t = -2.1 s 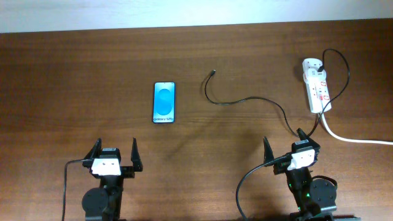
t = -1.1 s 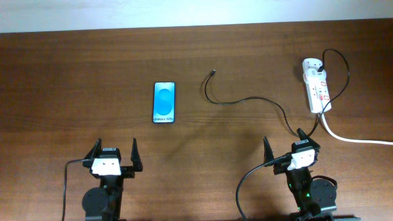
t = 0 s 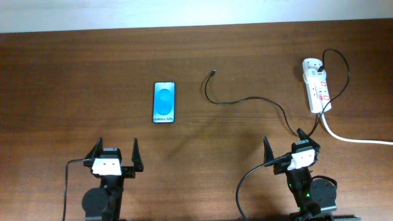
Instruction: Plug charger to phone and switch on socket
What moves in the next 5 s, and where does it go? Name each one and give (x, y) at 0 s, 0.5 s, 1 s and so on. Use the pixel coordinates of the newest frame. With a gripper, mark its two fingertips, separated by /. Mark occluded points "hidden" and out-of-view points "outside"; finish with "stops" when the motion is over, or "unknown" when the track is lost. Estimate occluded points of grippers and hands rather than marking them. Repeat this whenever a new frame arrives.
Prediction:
blue Galaxy smartphone: (164, 103) (164, 103) (164, 103) (164, 103) (171, 100) (180, 96) (188, 93) (192, 84) (196, 76) (201, 89) (206, 100)
robot's left gripper: (101, 140)/(134, 139) (118, 78)/(149, 84) (147, 85)/(174, 86) (151, 101)/(177, 103) (154, 102)/(177, 102) (160, 102)/(180, 101) (181, 92)/(199, 83) (193, 85)/(199, 61) (190, 88)/(196, 65) (190, 103)/(200, 84) (201, 110)/(213, 92)
robot's right gripper: (266, 136)/(298, 129) (266, 136)/(298, 129) (266, 136)/(298, 129) (266, 136)/(298, 129) (266, 136)/(298, 129) (266, 136)/(298, 129) (266, 136)/(298, 128) (261, 138)/(290, 131) (238, 109)/(261, 106) (212, 97)/(225, 102) (208, 98)/(218, 102)

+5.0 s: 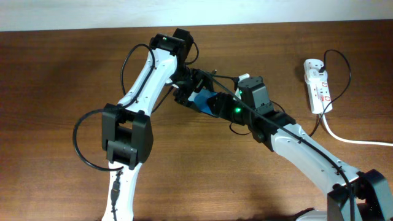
blue Galaxy smartphone: (205, 101) (217, 84) (229, 67) (232, 56) (230, 49) (212, 47) (169, 52) (157, 53) (157, 53) (157, 53) (162, 52)
black charger cable: (278, 104) (278, 104) (278, 104) (278, 104) (278, 104) (278, 104) (278, 104) (278, 104) (278, 104) (282, 100) (292, 101)
robot's left gripper: (201, 110)/(213, 92) (201, 110)/(213, 91) (205, 96)/(214, 82) (224, 64)/(231, 46) (228, 47)/(232, 38) (229, 42)/(229, 41) (171, 48)/(171, 48) (155, 49)/(155, 48) stops
robot's right gripper: (208, 98)/(218, 102) (214, 98)/(215, 99) (235, 87)/(235, 87) (245, 55)/(244, 55) (235, 54)/(235, 54) (235, 52)/(234, 54) (226, 77)/(249, 86) (213, 62)/(224, 66) (208, 72)/(215, 77) (210, 72)/(210, 72) (241, 59)/(241, 59)

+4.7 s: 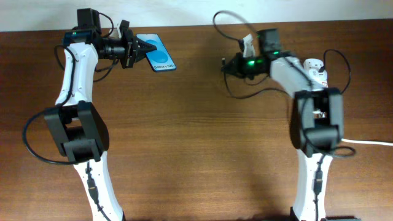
blue Galaxy smartphone: (157, 53) (165, 52) (178, 63) (190, 46) (198, 31) (192, 30) (195, 33) (197, 32) (199, 33) (196, 45) (186, 72)
black charger cable: (287, 95) (295, 106) (294, 114) (279, 109) (266, 106) (266, 105) (266, 104) (267, 104) (268, 104) (266, 107) (261, 112)
robot's left gripper: (155, 49)/(155, 49) (166, 48)/(166, 47) (179, 58)/(179, 58) (180, 41)/(180, 41) (200, 27)/(200, 27) (195, 26)/(195, 26) (195, 28)/(195, 28) (198, 28)/(198, 28) (199, 28)/(199, 28) (201, 30)/(201, 30) (183, 70)/(183, 70)
robot's right gripper: (223, 64)/(224, 64) (250, 86)/(250, 86) (238, 112)/(238, 112) (198, 87)/(198, 87) (195, 77)/(195, 77) (195, 77)/(195, 77) (197, 74)/(197, 74) (200, 73)/(200, 73) (200, 72)/(200, 72) (203, 78)/(213, 79) (221, 81)/(233, 84)

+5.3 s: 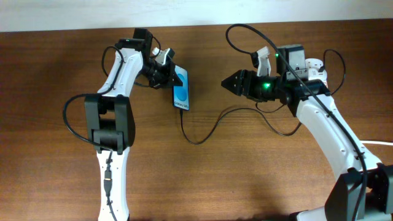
robot's left gripper: (182, 84)/(182, 84) (174, 88)/(183, 85) (162, 88)/(175, 86) (139, 28)/(163, 27) (135, 39)/(167, 37) stops
robot's right gripper: (223, 82)/(236, 86) (224, 82)/(237, 85) (224, 85)/(239, 88) (299, 51)/(331, 58) (379, 67)/outside (336, 74)/(358, 89) (333, 78)/(355, 91) (327, 77)/(349, 90) stops

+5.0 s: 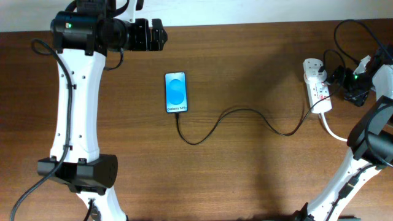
robot's left gripper: (135, 38)/(167, 37) (135, 39)/(167, 37) (135, 41)/(167, 39) (135, 41)/(167, 39) (135, 41)/(167, 39) (135, 41)/(167, 39) (135, 41)/(167, 39) (135, 41)/(167, 39) (135, 41)/(167, 39) (116, 96)/(149, 96) (97, 133)/(132, 133)
robot's right gripper: (327, 76)/(347, 92) (347, 73)/(368, 91) (330, 31)/(365, 38) (289, 76)/(329, 72) (293, 77)/(335, 71) (290, 82)/(330, 75) (282, 121)/(319, 114) (270, 135)/(302, 127) stops

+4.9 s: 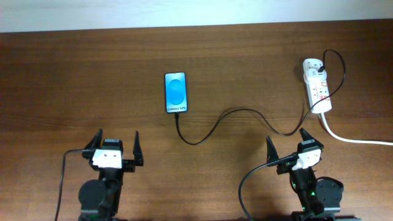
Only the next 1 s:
robot's left gripper: (104, 130)/(138, 132) (99, 140)/(133, 140) (99, 140)/(133, 140)

